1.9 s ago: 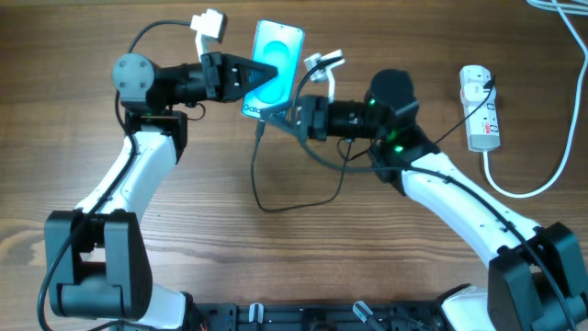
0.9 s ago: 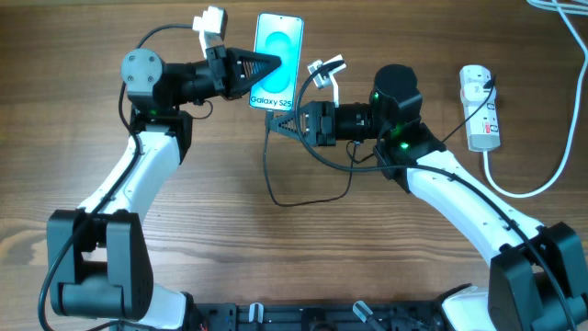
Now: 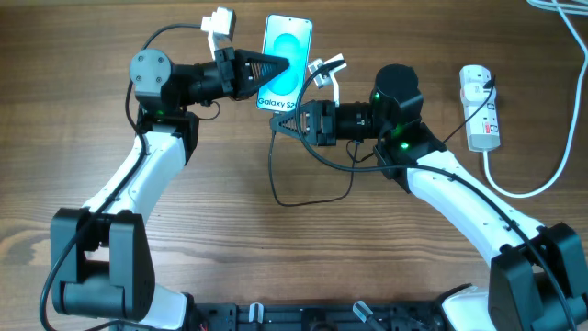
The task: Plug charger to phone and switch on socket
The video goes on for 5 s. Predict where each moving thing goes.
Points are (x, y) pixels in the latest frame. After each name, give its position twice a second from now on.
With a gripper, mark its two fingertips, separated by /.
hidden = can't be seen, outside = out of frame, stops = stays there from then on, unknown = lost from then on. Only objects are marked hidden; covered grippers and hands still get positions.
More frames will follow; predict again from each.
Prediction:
phone with turquoise screen: (285, 63) (285, 61) (284, 61) (283, 61) (282, 60) (284, 65) (290, 77) (291, 79) (296, 82) (296, 82) (300, 100)
robot's left gripper: (287, 64)/(287, 64) (287, 61)/(287, 61) (287, 61)/(287, 61) (285, 63)/(285, 63) (284, 62)/(284, 62) (284, 61)/(284, 61) (291, 79)/(291, 79) (294, 81)/(294, 81) (298, 84)/(298, 84) (290, 81)/(288, 79) (231, 61)/(228, 55)
robot's right gripper: (272, 124)/(272, 124) (271, 126)/(272, 125) (271, 125)/(271, 125) (270, 125)/(270, 125) (268, 123)/(268, 123) (268, 121)/(268, 121) (285, 101)/(290, 101) (289, 106)/(291, 106) (290, 106)/(290, 106) (290, 106)/(290, 106) (294, 123)/(295, 123)

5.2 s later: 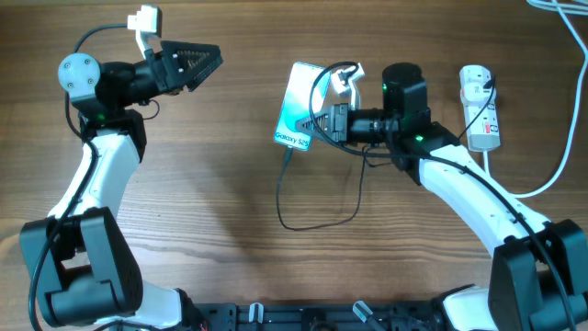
phone with turquoise screen: (302, 107) (308, 113) (306, 132) (304, 139) (304, 140) (306, 140) (305, 138) (305, 135) (307, 132) (310, 129) (311, 127)
robot's right gripper: (298, 126)/(299, 126) (302, 132)/(303, 133) (301, 149)/(301, 150) (301, 154)/(301, 154) (301, 154)/(301, 154) (299, 151)/(306, 154) (293, 147)/(308, 153) (287, 140)/(309, 149) (288, 139)/(310, 148) (291, 129)/(316, 142) (291, 127)/(317, 141)

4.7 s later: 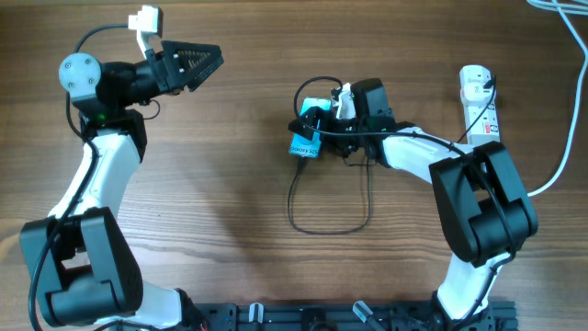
phone with turquoise screen: (311, 128) (311, 127) (311, 126) (312, 126) (312, 126) (318, 126) (325, 126) (330, 126) stops
robot's right gripper: (292, 128)/(317, 142) (290, 126)/(318, 141) (288, 128)/(321, 142) (289, 131)/(325, 141) (291, 129)/(327, 140) (298, 126)/(335, 137) (301, 129)/(340, 138) (304, 137)/(343, 142) (303, 146)/(342, 138) (307, 154)/(342, 136) (313, 146)/(350, 126)

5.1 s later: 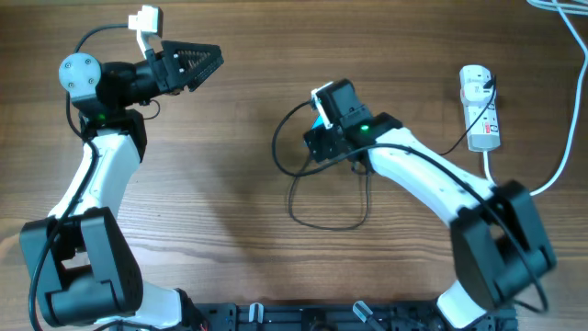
robot's right gripper: (315, 138)/(353, 118) (337, 103)/(377, 91) (372, 73)/(372, 73) (460, 34)/(513, 47) (513, 74)/(561, 95) (502, 95)/(543, 118) (507, 109)/(540, 138) (510, 106)/(541, 136) (499, 111)/(528, 139) (498, 105)/(527, 133) (495, 106)/(524, 133)

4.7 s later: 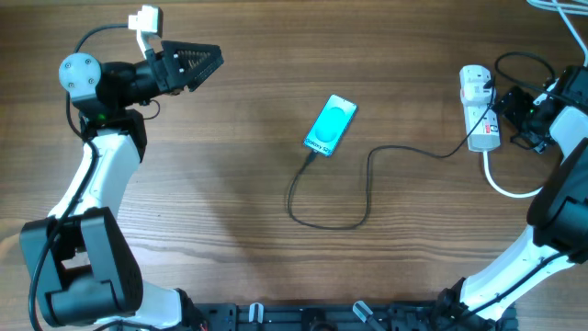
robot's right gripper: (496, 105)/(526, 132) (494, 106)/(523, 133) (494, 105)/(524, 132) (499, 109)/(531, 135) (498, 108)/(533, 130) (492, 102)/(528, 124) (490, 107)/(525, 129) (489, 109)/(524, 131) (488, 115)/(526, 137) (484, 100)/(523, 118) (484, 94)/(522, 110)

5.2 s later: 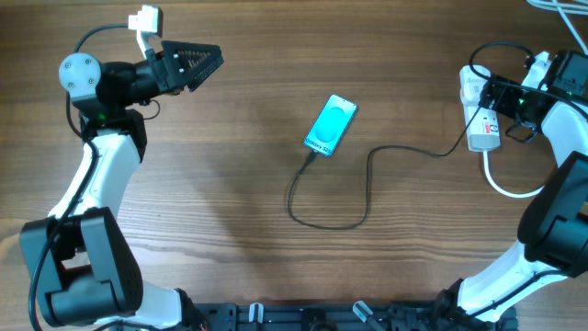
robot's left gripper: (222, 59)/(218, 53) (222, 59)/(218, 53) (222, 59)/(218, 53) (222, 59)/(218, 53) (222, 59)/(218, 53) (222, 59)/(218, 53) (222, 59)/(218, 53) (222, 59)/(218, 53) (222, 59)/(218, 53) (227, 60)/(229, 50) (198, 106)/(223, 76)
robot's right gripper: (483, 93)/(520, 109) (484, 89)/(522, 104) (481, 92)/(518, 108) (481, 92)/(518, 110) (497, 103)/(539, 118) stops

